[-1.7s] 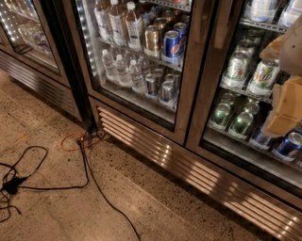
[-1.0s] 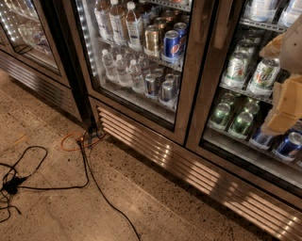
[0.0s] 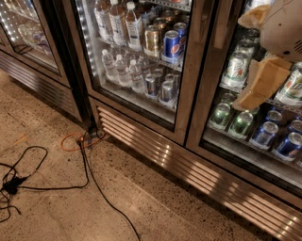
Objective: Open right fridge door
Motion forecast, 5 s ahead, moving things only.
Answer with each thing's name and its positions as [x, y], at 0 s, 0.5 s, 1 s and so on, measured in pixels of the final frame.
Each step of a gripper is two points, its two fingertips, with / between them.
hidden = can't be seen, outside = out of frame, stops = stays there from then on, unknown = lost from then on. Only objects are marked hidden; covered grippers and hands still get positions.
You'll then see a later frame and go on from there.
robot gripper with tan fingers: [239, 21]/[235, 107] [242, 8]/[225, 92] [243, 3]/[221, 79] [244, 1]/[219, 67] [243, 0]/[218, 59] [241, 0]/[216, 53] [233, 0]/[209, 49] [226, 0]/[202, 46] [225, 0]/[201, 45] [226, 0]/[202, 45] [224, 0]/[201, 39]

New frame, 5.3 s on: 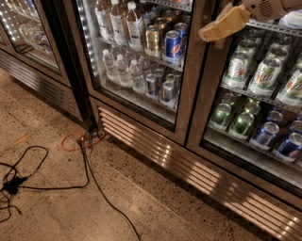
robot gripper with tan fingers: [222, 0]/[200, 34] [219, 0]/[204, 11] [224, 0]/[217, 1] stops

